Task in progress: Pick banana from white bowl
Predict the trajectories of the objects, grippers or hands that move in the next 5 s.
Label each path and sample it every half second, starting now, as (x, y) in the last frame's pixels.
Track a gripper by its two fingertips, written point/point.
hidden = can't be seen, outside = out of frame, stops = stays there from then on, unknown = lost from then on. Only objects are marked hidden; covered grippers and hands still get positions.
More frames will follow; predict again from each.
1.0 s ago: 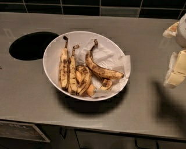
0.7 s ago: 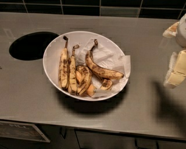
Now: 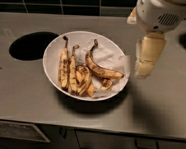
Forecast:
robot gripper: (140, 77)/(129, 23) (138, 77)/(128, 22) (133, 76)/(125, 24) (126, 76)/(120, 27) (119, 75)/(116, 31) (113, 75)/(113, 33) (107, 76)/(111, 34) (104, 76)/(109, 35) (101, 75)/(106, 40) (100, 75)/(105, 44) (99, 76)/(103, 49)

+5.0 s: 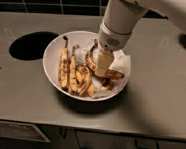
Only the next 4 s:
robot gripper: (99, 76)/(103, 49) (97, 79)/(103, 53) (96, 80)/(102, 55) (97, 82)/(103, 58) (97, 83)/(103, 59) (97, 83)/(102, 60) (97, 81)/(102, 62) (98, 79)/(101, 64) (99, 76)/(101, 66)

